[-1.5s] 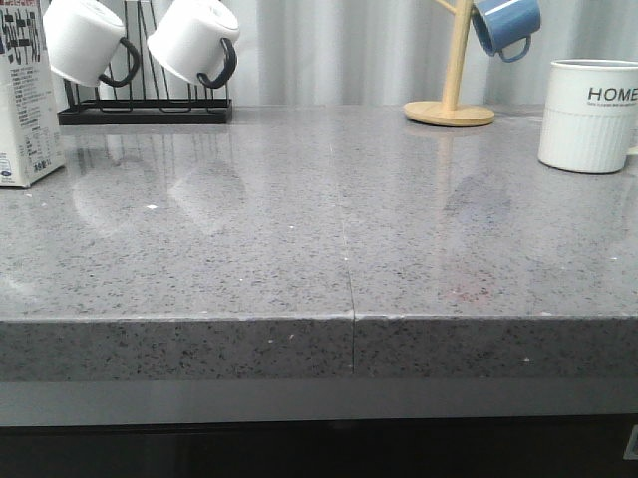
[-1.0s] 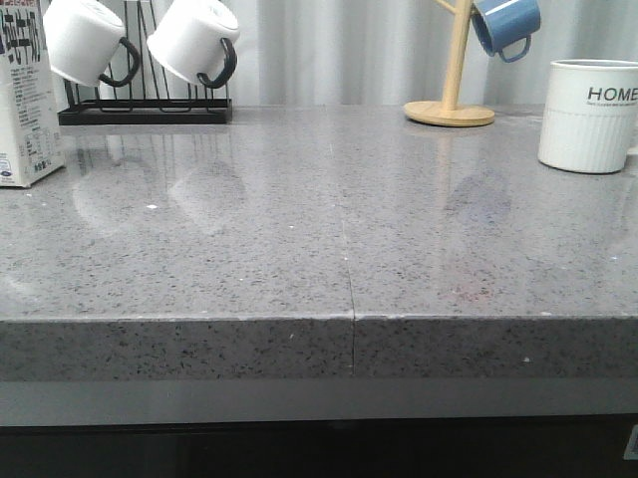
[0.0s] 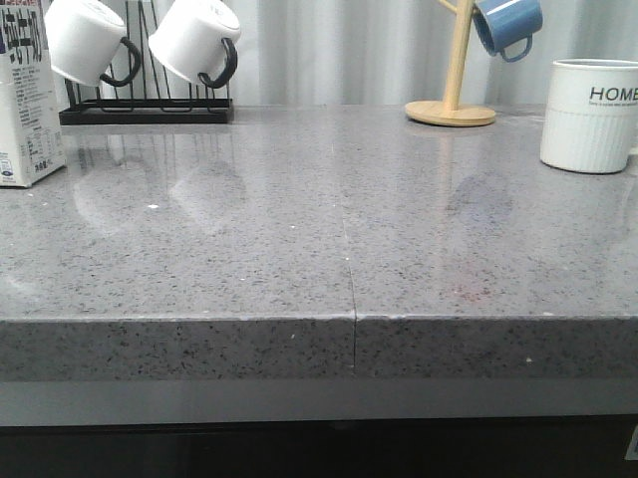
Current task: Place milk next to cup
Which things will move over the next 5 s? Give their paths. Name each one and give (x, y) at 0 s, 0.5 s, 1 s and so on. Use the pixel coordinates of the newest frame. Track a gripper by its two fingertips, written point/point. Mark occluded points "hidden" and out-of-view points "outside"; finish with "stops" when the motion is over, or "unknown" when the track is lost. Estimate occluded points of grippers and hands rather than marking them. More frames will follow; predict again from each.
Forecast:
white HOME mug: (594, 116) (594, 116) (594, 116) (594, 116) (593, 115) (559, 89) (446, 86) (349, 130) stops
robot's right gripper: outside outside outside outside outside outside (474, 48)/(479, 48) (394, 121)/(409, 120) (420, 107)/(437, 106) (589, 119)/(589, 119) outside

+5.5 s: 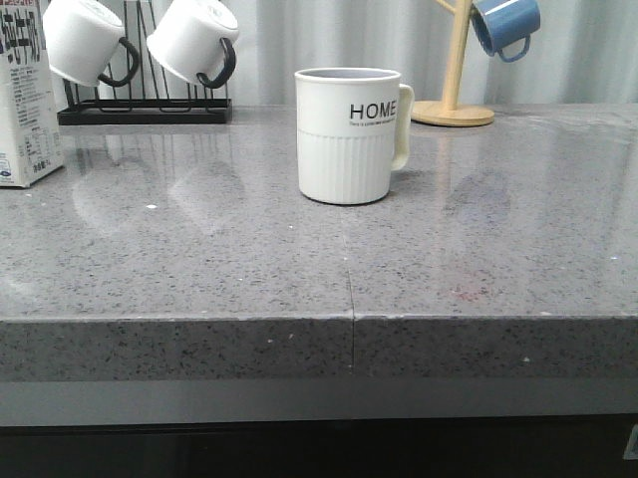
blue and white milk carton: (14, 90) (14, 90) (14, 90) (16, 88) (43, 63) (211, 83) (237, 94) stops
robot's left gripper: outside outside outside outside/(75, 92) (61, 71)/(108, 68) (246, 80)/(289, 74) (260, 105)/(330, 94) (181, 63)/(214, 56) outside outside outside

